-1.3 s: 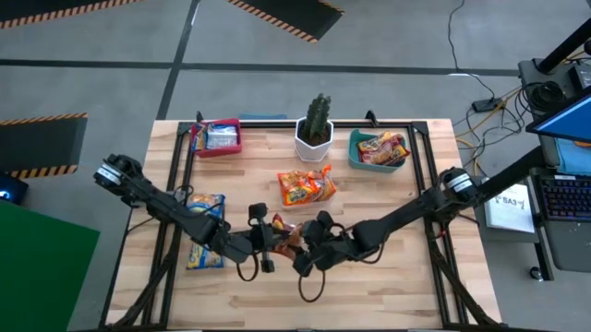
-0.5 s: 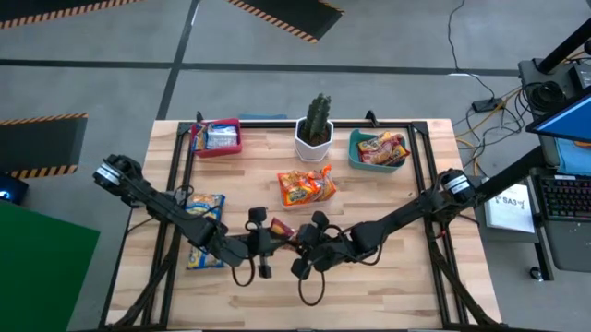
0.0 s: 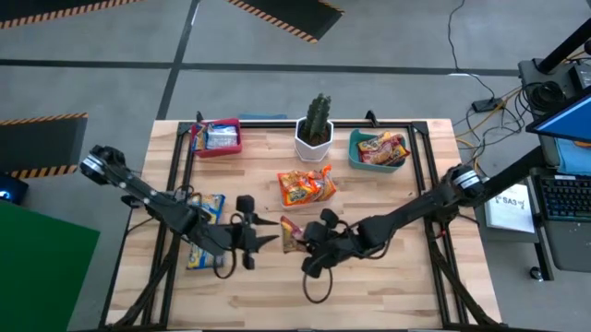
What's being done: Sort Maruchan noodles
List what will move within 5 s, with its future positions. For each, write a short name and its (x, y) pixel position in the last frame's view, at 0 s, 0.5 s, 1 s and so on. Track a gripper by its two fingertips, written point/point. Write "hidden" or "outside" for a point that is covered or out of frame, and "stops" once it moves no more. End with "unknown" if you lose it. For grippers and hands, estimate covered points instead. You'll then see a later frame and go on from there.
red noodle packet: (295, 235) (324, 203) (353, 172) (382, 140) (381, 142) stops
robot's left gripper: (279, 224)/(279, 234) (267, 214)/(268, 225) (266, 209)/(267, 219) (266, 209)/(267, 220) (266, 209)/(267, 220) (266, 209)/(267, 220) (266, 209)/(267, 220) (255, 200)/(258, 209) (209, 206)/(215, 210) (210, 215)/(218, 220) (207, 214)/(215, 220)
robot's right gripper: (299, 241)/(299, 240) (361, 206)/(362, 205) (379, 140)/(381, 140) (378, 144)/(379, 144) (374, 148)/(377, 148) (372, 149)/(384, 149) (353, 193)/(363, 189) (358, 210)/(363, 208) (360, 200)/(360, 200) stops

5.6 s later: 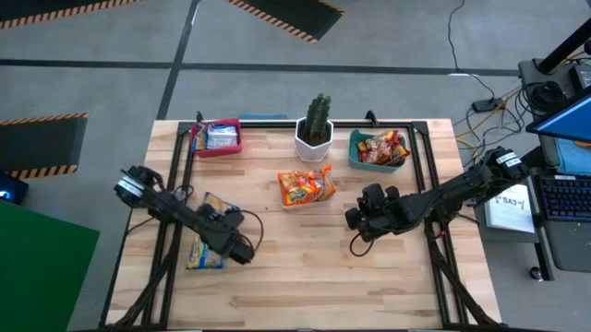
blue noodle packet: (217, 211) (248, 234) (235, 183) (223, 131) (220, 127) (220, 132) stops
robot's left gripper: (222, 222)/(223, 223) (245, 236)/(245, 236) (235, 175)/(235, 175) (216, 121)/(216, 122) (222, 116)/(223, 116) (229, 118)/(229, 118) (232, 118)/(232, 118) (229, 123)/(230, 122) (221, 131)/(223, 130) (212, 132)/(220, 132) (228, 118)/(237, 120)

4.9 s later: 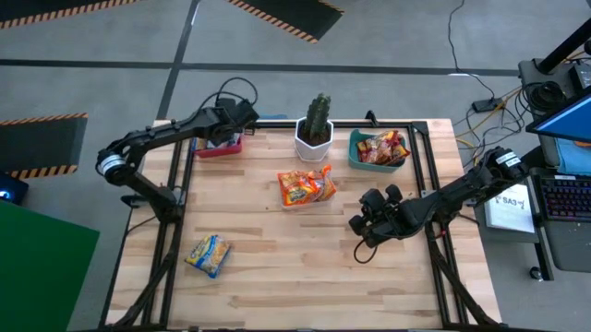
blue noodle packet: (208, 255) (208, 255) (208, 255) (208, 255) (208, 255) (208, 255) (208, 255) (208, 255) (208, 255) (214, 255) (236, 252)
robot's left gripper: (223, 119)/(232, 120) (229, 124)/(236, 126) (227, 132)/(234, 133) (232, 140)/(238, 143) (241, 235)/(246, 240) (214, 248)/(221, 252) (215, 251)/(227, 260) (215, 248)/(225, 257) (218, 250)/(223, 255) (225, 253)/(227, 255) (249, 250)/(250, 252)

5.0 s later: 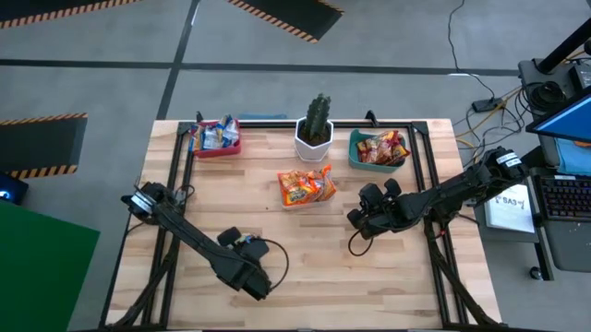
blue noodle packet: (236, 252) (254, 239) (251, 214) (242, 172) (211, 131) (205, 130) (204, 134) (207, 135) stops
robot's left gripper: (249, 250)/(250, 252) (260, 236)/(261, 239) (256, 213)/(257, 216) (249, 163)/(251, 165) (204, 120)/(207, 121) (198, 117)/(200, 118) (203, 128)/(205, 129) (212, 129)/(214, 130) (213, 125)/(219, 129) (199, 101)/(209, 107) (195, 120)/(203, 124)

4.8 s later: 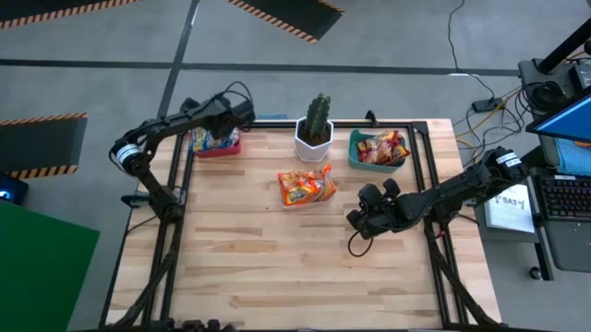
robot's left gripper: (196, 111)/(205, 116) (204, 121)/(212, 125) (198, 126)/(206, 130) (195, 130)/(203, 134) (218, 141)/(227, 146) (256, 217)/(257, 226) (249, 204)/(249, 204) (248, 191)/(248, 191) (245, 188)/(245, 188) (241, 191)/(241, 191) (233, 184)/(233, 184)
robot's right gripper: (359, 195)/(359, 195) (358, 195)/(358, 195) (358, 195)/(358, 195) (358, 195)/(358, 195) (358, 195)/(358, 195) (361, 215)/(361, 215) (354, 232)/(354, 232) (360, 215)/(360, 215) (379, 204)/(379, 204) (382, 197)/(382, 197) (379, 193)/(379, 193)

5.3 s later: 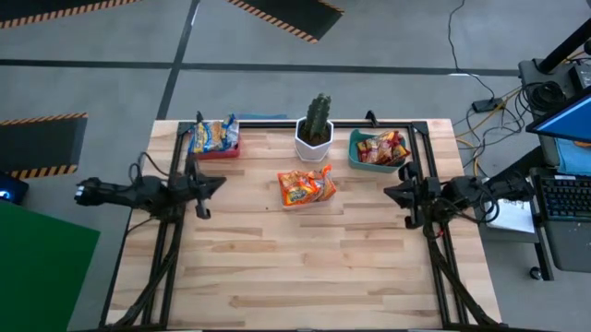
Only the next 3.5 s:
robot's left gripper: (227, 179)/(227, 179) (220, 168)/(220, 168) stops

